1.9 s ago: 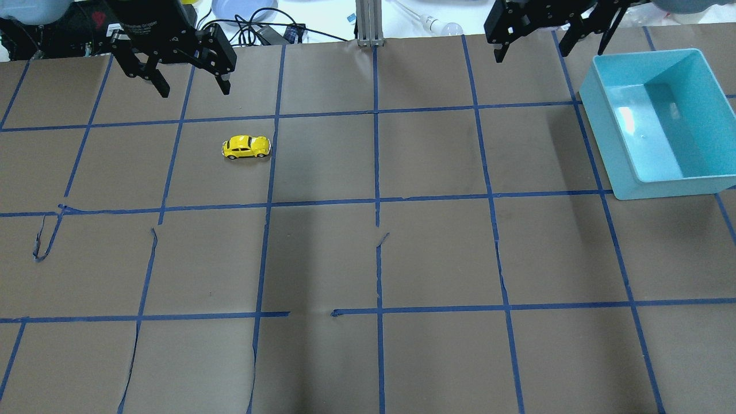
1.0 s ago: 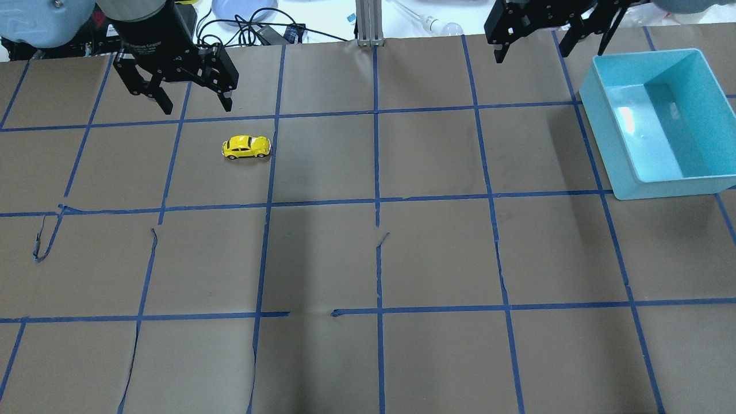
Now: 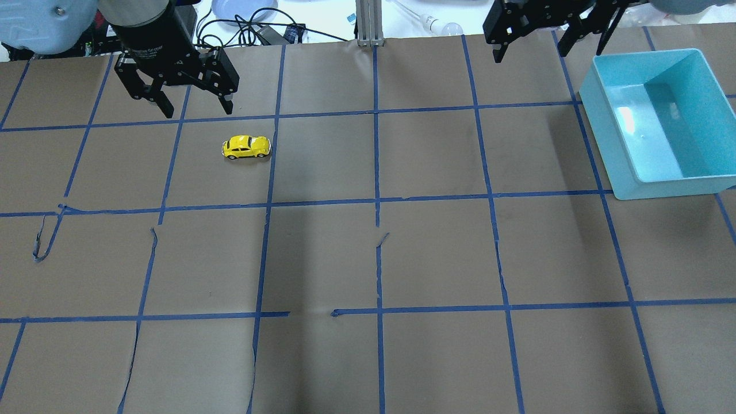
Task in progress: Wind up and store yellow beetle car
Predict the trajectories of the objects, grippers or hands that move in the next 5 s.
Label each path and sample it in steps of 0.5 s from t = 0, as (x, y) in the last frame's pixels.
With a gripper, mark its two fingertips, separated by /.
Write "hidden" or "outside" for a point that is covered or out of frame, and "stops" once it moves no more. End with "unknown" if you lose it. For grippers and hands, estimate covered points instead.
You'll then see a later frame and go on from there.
yellow toy beetle car: (246, 147) (246, 147) (246, 147) (246, 147) (246, 147) (246, 147) (246, 147) (246, 147) (246, 148) (248, 148) (263, 144)
robot's left gripper: (174, 115)/(228, 111) (174, 114)/(228, 109) (177, 109)/(230, 104) (184, 102)/(234, 89) (204, 109)/(238, 78) (219, 129)/(233, 93) (232, 151)/(236, 118) (239, 161)/(242, 130) (241, 164)/(244, 133) (242, 154)/(244, 139) (258, 142)/(258, 127)

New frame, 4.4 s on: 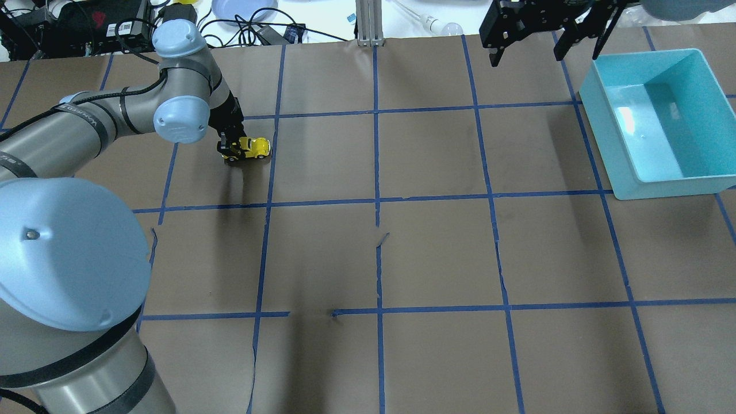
yellow toy beetle car: (246, 148) (261, 144) (276, 140) (276, 140) (263, 144) (250, 147) (217, 151) (180, 156) (148, 162) (122, 166) (158, 167)
robot's left gripper: (242, 155)/(244, 140) (253, 143)/(253, 128) (279, 143)/(279, 129) (280, 149)/(280, 134) (267, 153)/(268, 138) (244, 154)/(248, 139) (210, 158)/(215, 144) (174, 165)/(179, 150) (142, 170)/(148, 156) (115, 176)/(120, 160) (97, 172)/(109, 140)

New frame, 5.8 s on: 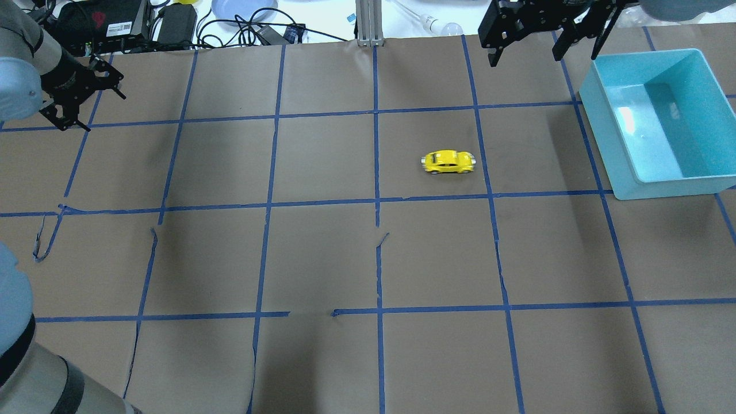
yellow toy beetle car: (449, 162) (558, 166) (566, 167) (566, 167) (566, 167) (566, 167) (566, 167) (566, 167) (583, 152) (615, 124) (648, 96)
robot's left gripper: (90, 128)/(122, 98) (98, 90)/(144, 67) (134, 70)/(186, 54) (183, 93)/(237, 87) (193, 118)/(246, 115) (185, 118)/(238, 117) (175, 118)/(229, 118) (170, 118)/(223, 119) stops
robot's right gripper: (494, 62)/(553, 57) (494, 62)/(553, 57) (497, 65)/(554, 56) (542, 81)/(579, 54) (605, 115)/(608, 80) (598, 158)/(587, 123) (586, 171)/(571, 137) (580, 177)/(568, 143) (575, 179)/(567, 154) (594, 150)/(588, 133) (656, 93)/(649, 76)

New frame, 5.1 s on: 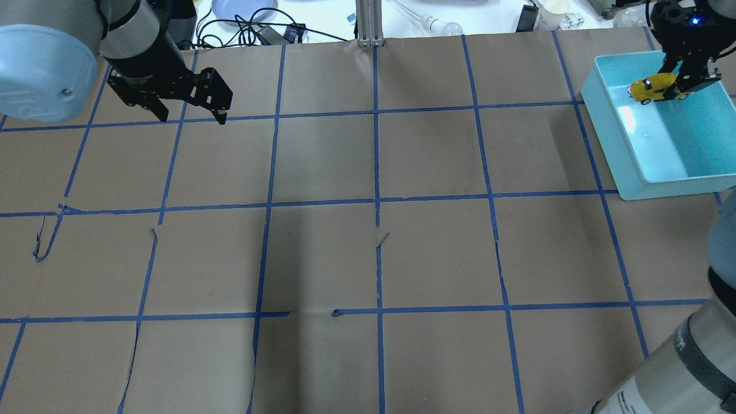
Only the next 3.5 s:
yellow toy beetle car: (657, 89) (661, 113) (656, 129) (653, 137) stops
robot's right gripper: (668, 94)/(661, 77) (673, 120)/(665, 105) (667, 137)/(660, 122) (684, 127)/(674, 93) (626, 97)/(631, 59) (505, 93)/(533, 60) (487, 89)/(537, 72) (492, 82)/(548, 73)

